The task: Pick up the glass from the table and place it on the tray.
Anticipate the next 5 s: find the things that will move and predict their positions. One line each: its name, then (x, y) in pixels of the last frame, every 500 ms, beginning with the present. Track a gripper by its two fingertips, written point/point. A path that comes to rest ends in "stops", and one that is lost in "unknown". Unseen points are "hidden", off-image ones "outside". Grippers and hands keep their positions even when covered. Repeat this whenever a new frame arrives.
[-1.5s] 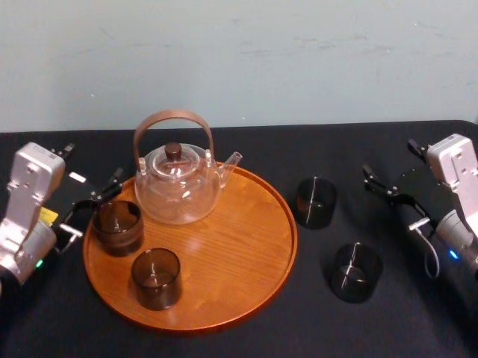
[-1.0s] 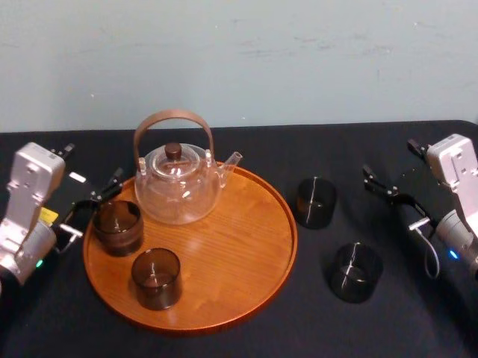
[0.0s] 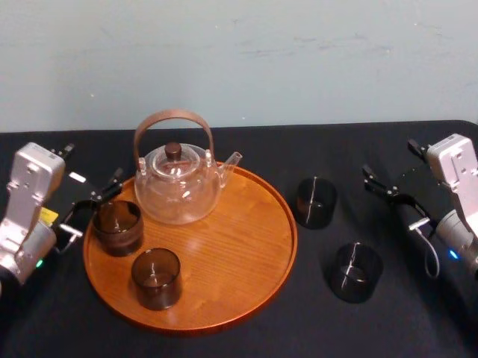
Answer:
robot's right gripper: (368, 164)/(410, 142) (368, 164)/(410, 142) (367, 165)/(409, 143) (371, 175)/(413, 152) (387, 184)/(429, 160) (394, 205)/(436, 179) (390, 225)/(429, 195) (382, 240)/(419, 208) (369, 259)/(404, 225) (365, 270)/(399, 237) (362, 277)/(396, 245)

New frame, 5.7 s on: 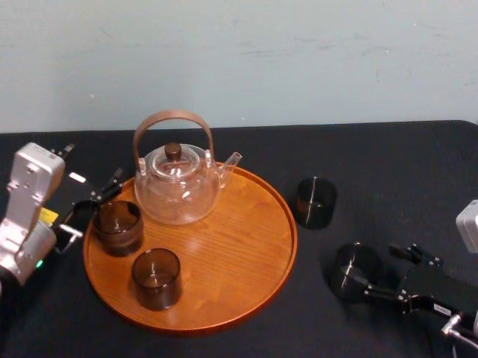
dark tinted glass cup: (356, 272) (356, 272) (356, 272) (356, 272) (355, 272) (355, 269) (350, 250) (327, 226) (290, 225) (261, 228) (247, 237)
robot's right gripper: (357, 276)/(390, 247) (350, 280)/(382, 250) (345, 276)/(376, 248) (338, 276)/(368, 247) (339, 274)/(368, 248) (340, 274)/(367, 248) (338, 255)/(365, 228) (314, 223)/(339, 193) (273, 223)/(295, 189) (245, 237)/(265, 201) (233, 244)/(252, 208)

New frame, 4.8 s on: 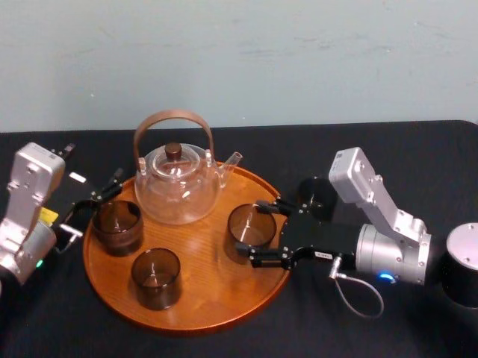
dark tinted glass cup: (250, 234) (243, 242) (241, 248) (241, 255) (241, 259) (242, 261) stops
robot's right gripper: (237, 242)/(256, 206) (230, 249)/(248, 213) (229, 256)/(247, 221) (228, 264)/(246, 228) (228, 267)/(246, 233) (228, 270)/(246, 235) (228, 272)/(248, 234) (228, 272)/(248, 233) (229, 269)/(250, 230) (254, 266)/(275, 228) (300, 270)/(320, 229)

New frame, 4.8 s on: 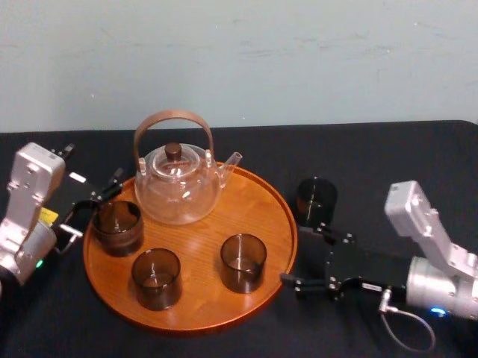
robot's right gripper: (280, 272)/(299, 232) (329, 252)/(355, 217) (344, 226)/(376, 201) (334, 220)/(366, 198) (320, 217)/(351, 196) (310, 211)/(339, 191) (306, 207)/(336, 188) (303, 203)/(332, 183) (300, 203)/(329, 183) stops

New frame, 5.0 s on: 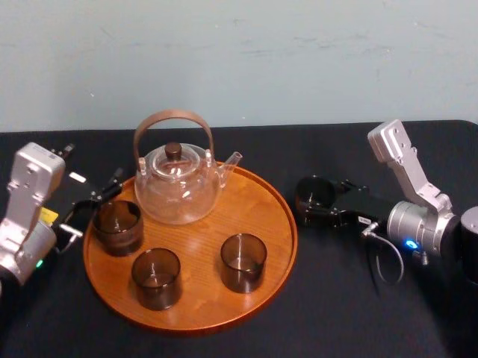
dark tinted glass cup: (314, 201) (317, 192) (308, 175) (284, 176) (272, 183) (262, 191) (255, 198) (256, 201) (257, 205) (257, 208) (256, 210)
robot's right gripper: (302, 202)/(328, 184) (304, 193)/(331, 175) (298, 177)/(324, 155) (274, 179)/(297, 153) (254, 191)/(275, 164) (247, 202)/(267, 175) (244, 203)/(265, 177) (246, 206)/(266, 181) (247, 210)/(267, 185) stops

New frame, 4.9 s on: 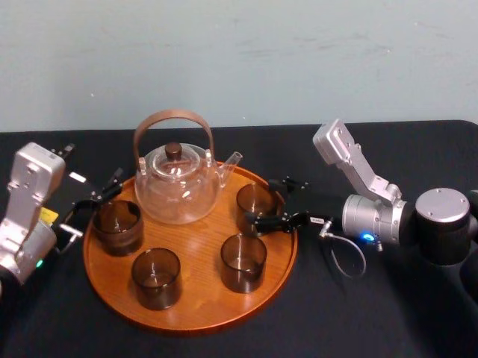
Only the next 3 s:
robot's right gripper: (246, 212)/(269, 184) (246, 212)/(269, 184) (270, 213)/(293, 184) (299, 215)/(322, 185) (327, 182)/(361, 158) (336, 180)/(372, 160) (335, 181)/(372, 161)

